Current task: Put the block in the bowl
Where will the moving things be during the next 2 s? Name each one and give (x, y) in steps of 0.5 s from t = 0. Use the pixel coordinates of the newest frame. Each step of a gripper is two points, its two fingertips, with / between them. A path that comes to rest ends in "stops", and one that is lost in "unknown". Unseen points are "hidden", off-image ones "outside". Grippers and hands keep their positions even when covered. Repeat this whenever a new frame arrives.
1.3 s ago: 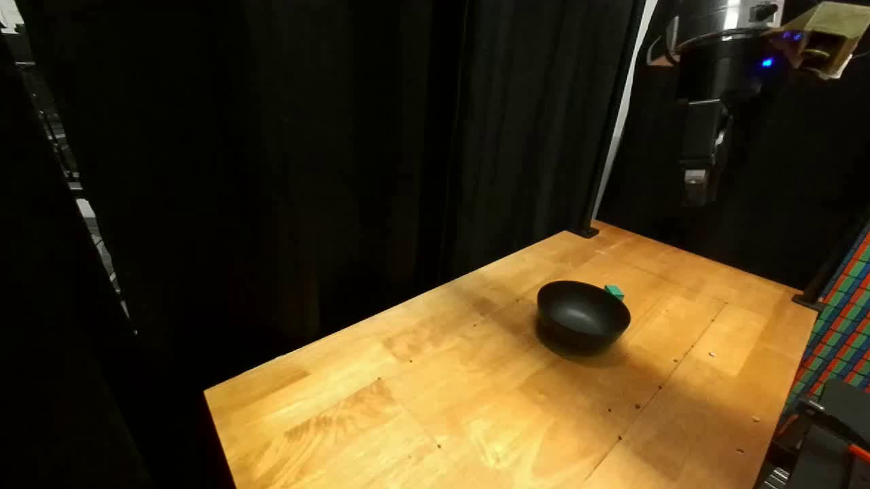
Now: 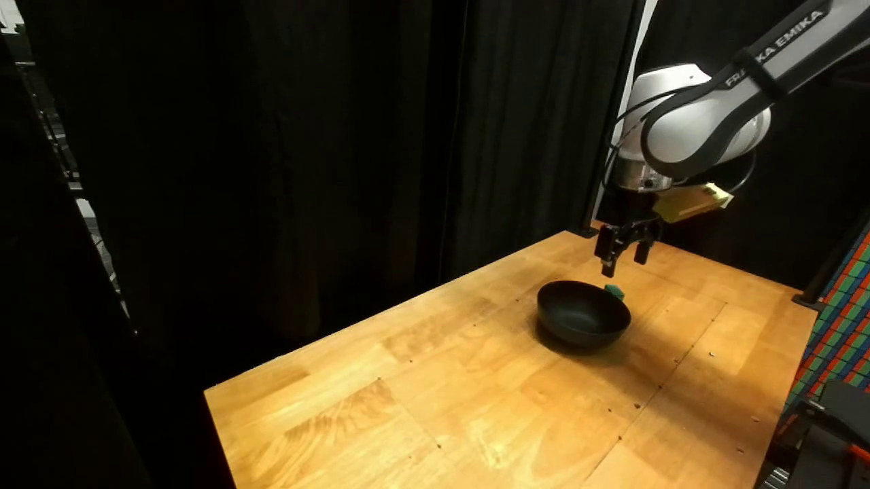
green block: (613, 295) (613, 295) (613, 295) (620, 297) (618, 271)
robot gripper: (608, 276)/(640, 262) (601, 284)/(635, 273) (602, 290)/(635, 283) (614, 295)/(634, 293) (613, 270)/(629, 269)

